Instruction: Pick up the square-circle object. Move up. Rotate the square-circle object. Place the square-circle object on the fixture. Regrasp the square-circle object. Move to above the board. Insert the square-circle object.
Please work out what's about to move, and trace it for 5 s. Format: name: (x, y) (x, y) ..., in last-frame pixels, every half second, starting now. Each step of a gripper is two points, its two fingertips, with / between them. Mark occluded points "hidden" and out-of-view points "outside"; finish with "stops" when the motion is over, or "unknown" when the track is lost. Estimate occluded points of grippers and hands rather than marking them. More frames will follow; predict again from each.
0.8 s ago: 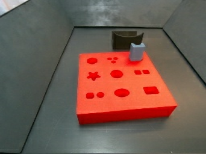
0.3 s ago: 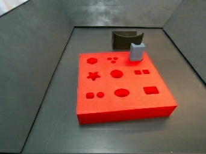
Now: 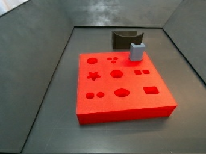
yellow two-pronged square-circle peg: hidden (97, 6) (92, 9) (96, 11) (98, 12) (98, 13) (100, 19) (103, 27) (101, 37) (97, 51) (92, 64)
gripper: outside outside outside outside outside outside outside (115, 14)/(106, 8) (111, 32)/(106, 24) (98, 52)/(96, 42) (97, 59)/(96, 48)

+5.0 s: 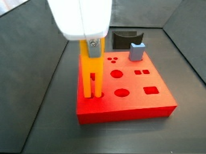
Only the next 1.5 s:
yellow two-pronged square-circle peg: (92, 64) (94, 64) (88, 73) (90, 81)
red board with shaped holes: (122, 86) (122, 86) (119, 89) (121, 91)
blue arch peg: (137, 52) (137, 52) (136, 54) (139, 56)
gripper: (97, 59)/(96, 48) (98, 59)/(97, 49) (91, 70)/(92, 58) (90, 86)/(91, 71)

